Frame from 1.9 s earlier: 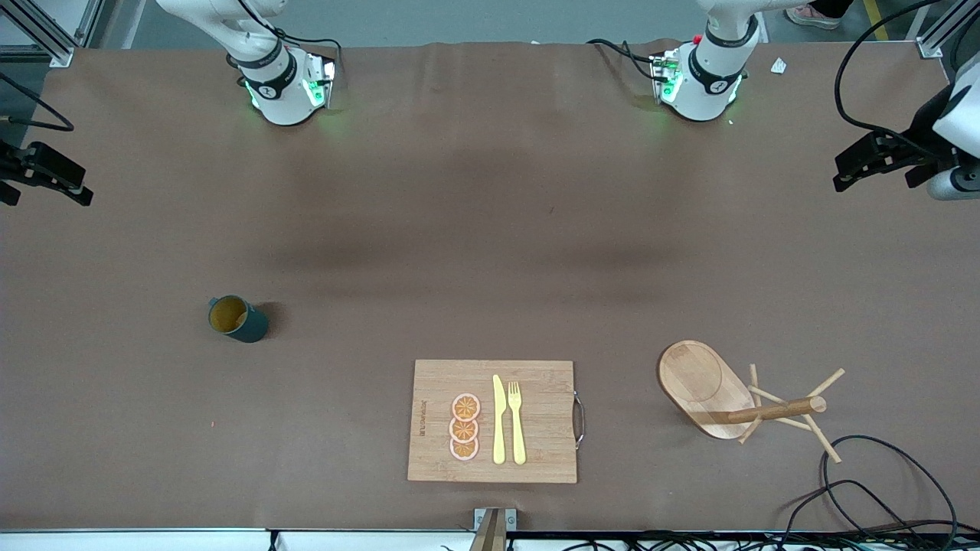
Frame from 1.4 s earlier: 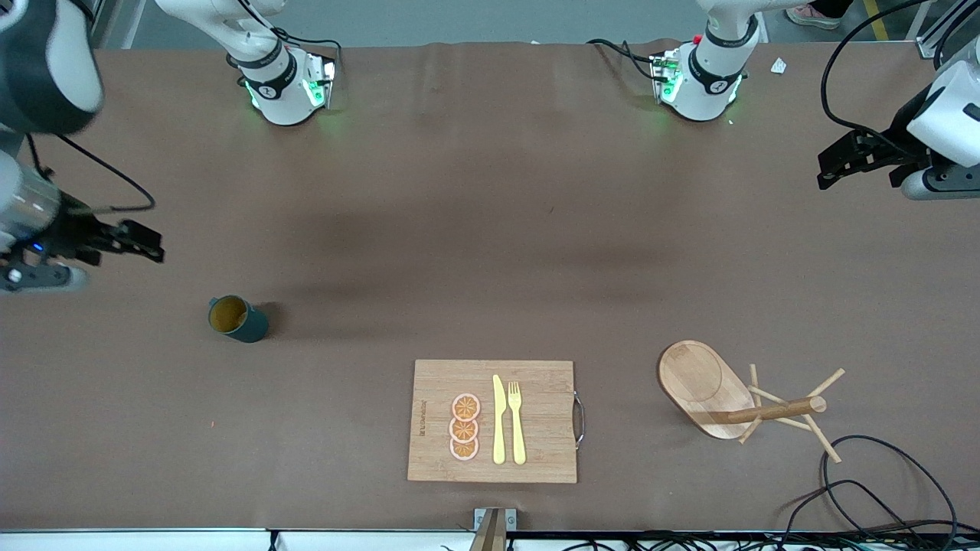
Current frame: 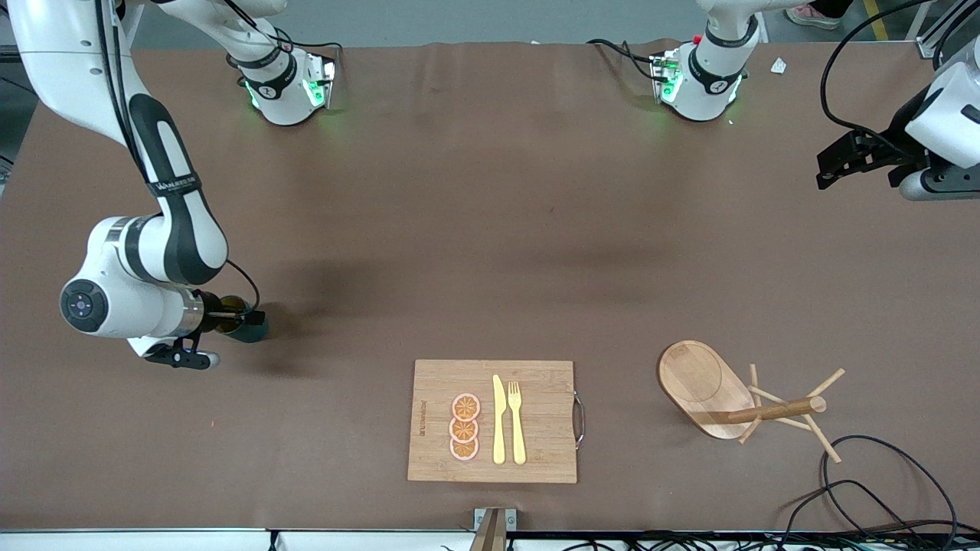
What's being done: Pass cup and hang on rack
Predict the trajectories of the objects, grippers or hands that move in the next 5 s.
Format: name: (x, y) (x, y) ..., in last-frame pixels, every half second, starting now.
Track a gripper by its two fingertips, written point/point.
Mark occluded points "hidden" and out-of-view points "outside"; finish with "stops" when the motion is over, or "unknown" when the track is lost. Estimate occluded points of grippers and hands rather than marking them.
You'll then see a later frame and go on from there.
dark teal cup: (237, 318) (240, 318) (248, 325) (340, 321) (454, 299) (519, 297) (523, 293) stops
robot's left gripper: (821, 185)/(887, 182) (820, 185)/(886, 183) (821, 185)/(886, 183) (821, 187)/(887, 185) (819, 194)/(884, 192) (820, 205)/(885, 203) (818, 210)/(883, 209) (819, 211)/(884, 210) (823, 212)/(888, 210) (776, 205)/(842, 204) (655, 215)/(718, 211)
robot's right gripper: (224, 311)/(260, 316) (246, 312)/(256, 314) (252, 324)/(254, 324) (346, 313)/(349, 313) (460, 283)/(462, 282) (530, 278)/(532, 278) (535, 280)/(537, 280) (529, 282)/(543, 281) (507, 298)/(550, 296) (363, 344)/(411, 350) (202, 349)/(250, 362)

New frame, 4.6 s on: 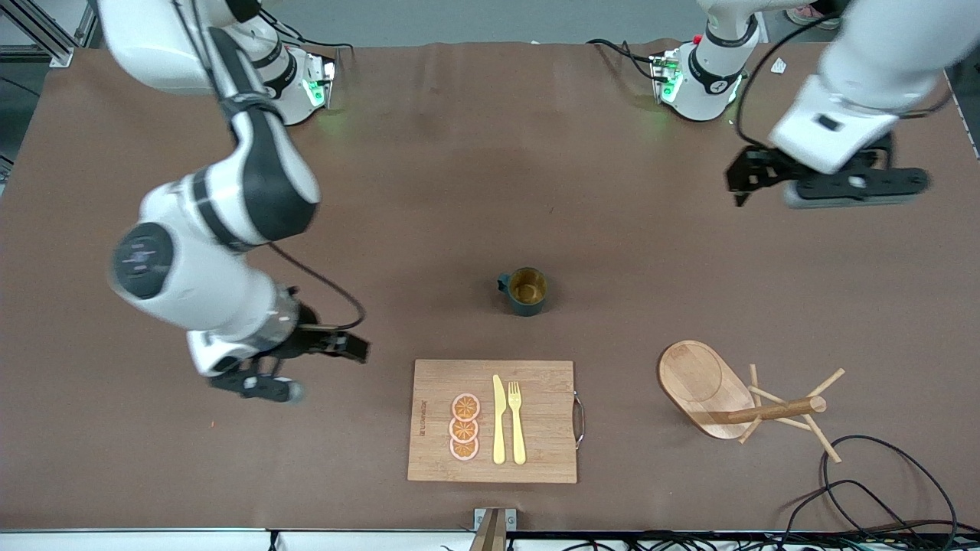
robot's left gripper: (740, 202)/(807, 199) (619, 225)/(679, 221) (506, 235)/(552, 224) (470, 248)/(509, 233) (473, 266)/(506, 245) (488, 283)/(516, 262) (491, 292)/(519, 272) (493, 290)/(517, 272) (500, 291)/(520, 276) (508, 288)/(518, 279) (509, 287)/(516, 281)
robot's right gripper: (316, 348)/(364, 356) (165, 342)/(214, 354) (77, 299)/(133, 304) (53, 260)/(113, 266) (43, 246)/(105, 251) stops

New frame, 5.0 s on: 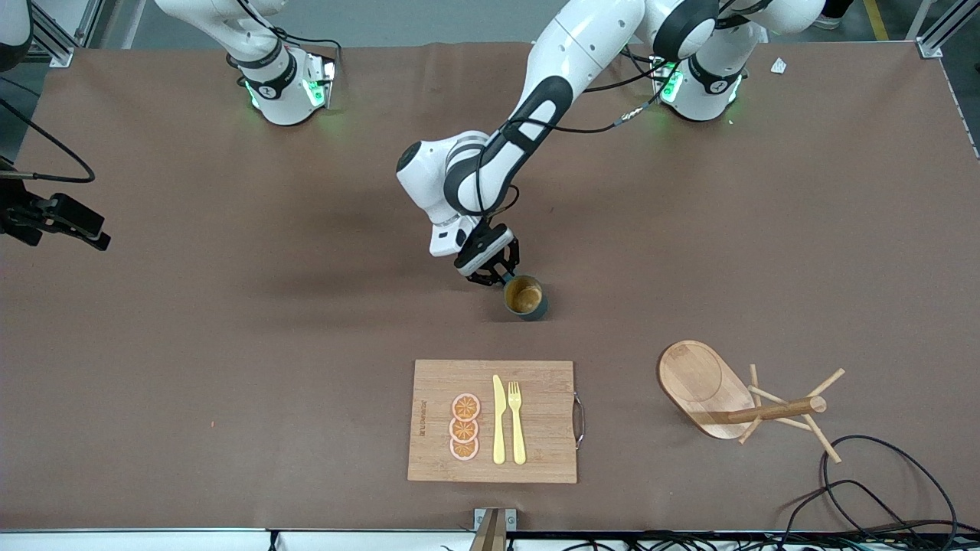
dark teal cup: (525, 297) (531, 302) (561, 311) (605, 324) (658, 344) (690, 361) (712, 375) (716, 377) (724, 382) (731, 383) (735, 385)
robot's left gripper: (509, 287)/(516, 281) (508, 290)/(515, 284) (531, 299)/(539, 291) (565, 304)/(572, 295) (638, 330)/(644, 320) (679, 348)/(681, 336) (701, 370)/(699, 357) (721, 371)/(719, 358) (727, 375)/(724, 363) (740, 378)/(737, 365) (740, 380)/(737, 368)

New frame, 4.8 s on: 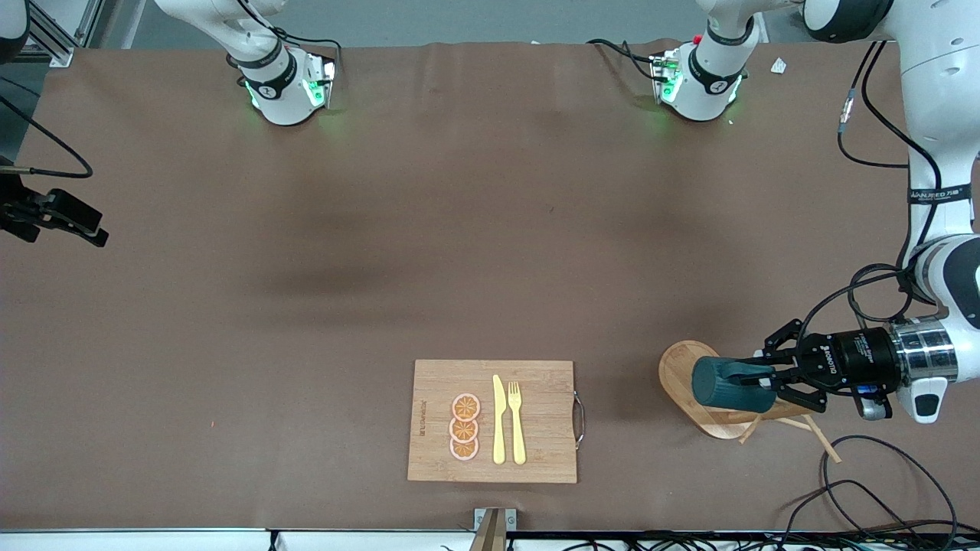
dark teal cup: (733, 384) (738, 385) (742, 386) (746, 388) (747, 389) stops
robot's left gripper: (741, 380)/(738, 367) (750, 384)/(747, 371) (752, 382)/(749, 370) (755, 383)/(752, 371) (755, 383)/(752, 372) (759, 385)/(755, 373) (762, 386)/(758, 373) (775, 397)/(761, 350) (797, 361)/(790, 312) (773, 318)/(795, 281) (757, 262)/(807, 236)

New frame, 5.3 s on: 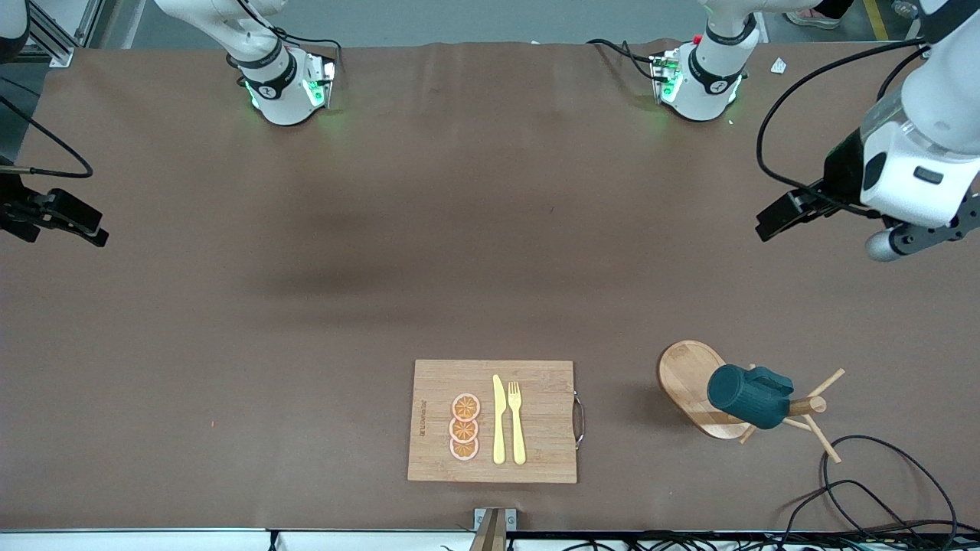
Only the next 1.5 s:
robot's left gripper: (764, 233)/(821, 212) (804, 186)/(869, 175) (817, 152)/(885, 150) (828, 147)/(895, 145)

